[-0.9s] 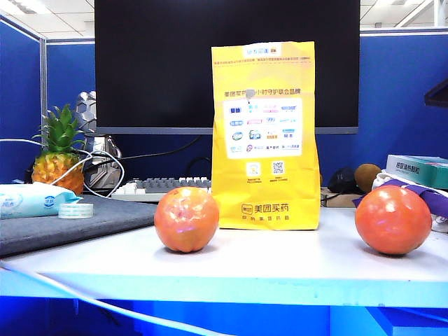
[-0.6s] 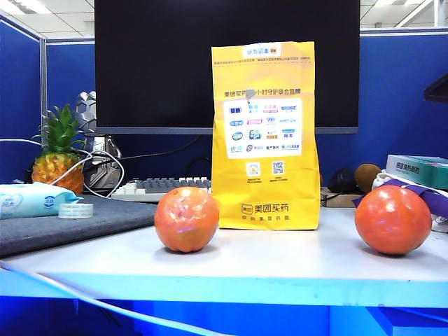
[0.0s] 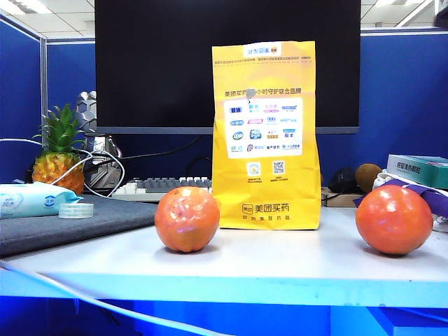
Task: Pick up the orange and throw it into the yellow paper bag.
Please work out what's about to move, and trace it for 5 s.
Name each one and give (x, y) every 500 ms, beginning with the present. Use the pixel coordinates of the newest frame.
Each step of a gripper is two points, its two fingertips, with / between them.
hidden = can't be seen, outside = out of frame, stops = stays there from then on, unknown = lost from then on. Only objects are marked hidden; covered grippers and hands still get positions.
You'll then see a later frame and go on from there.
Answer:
red-orange round fruit: (393, 220) (393, 220) (393, 220) (393, 220) (389, 219) (380, 195) (335, 69) (293, 6) (272, 42) hidden hidden
left gripper: outside (57, 11)/(87, 0) (134, 30)/(164, 0) (148, 46)/(179, 5) (148, 49)/(180, 6) (155, 28)/(183, 0) (145, 12)/(175, 0) (142, 4)/(173, 0) (146, 6)/(176, 0) outside outside
right gripper: (435, 22)/(447, 21) (430, 68)/(447, 68) (376, 116)/(424, 118) (371, 170)/(424, 175) (359, 204)/(423, 204) (354, 199)/(421, 198) outside outside (270, 8)/(286, 18) outside outside

